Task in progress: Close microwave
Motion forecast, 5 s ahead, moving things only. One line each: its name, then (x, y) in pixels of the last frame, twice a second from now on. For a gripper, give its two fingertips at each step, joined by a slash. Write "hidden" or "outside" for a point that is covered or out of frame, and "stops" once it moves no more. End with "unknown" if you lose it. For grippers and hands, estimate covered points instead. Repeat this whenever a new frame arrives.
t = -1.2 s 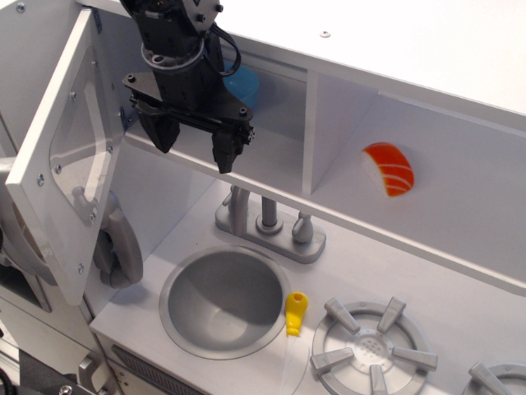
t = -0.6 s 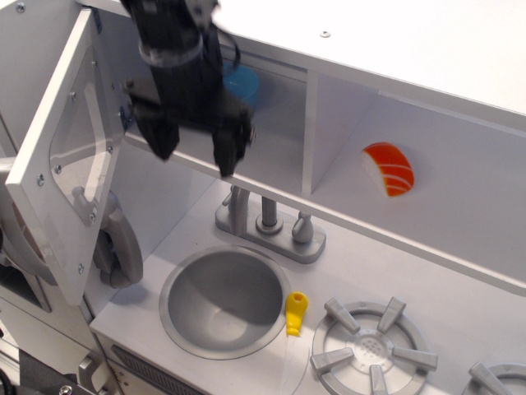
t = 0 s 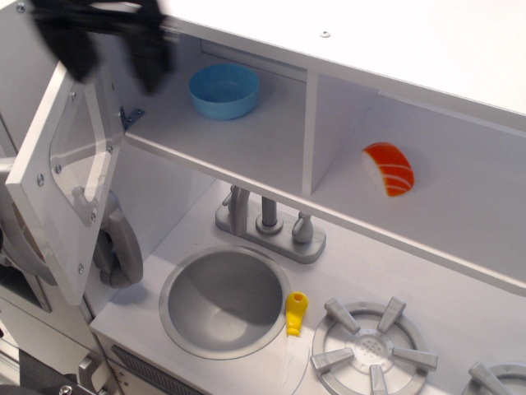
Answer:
white microwave door: (72, 156) (72, 156) (72, 156) (84, 156) (136, 148) (172, 134) (172, 134) (172, 134) (181, 129) (196, 116) (205, 107)
black robot gripper: (81, 81)/(151, 93) (1, 87)/(60, 99) (11, 108)/(72, 118) (39, 123)/(109, 127) (111, 125)/(182, 126) (136, 119)/(208, 119) (16, 130)/(80, 136) (54, 126)/(117, 133) (90, 118)/(150, 124) (115, 108)/(175, 112) (111, 112)/(171, 118)

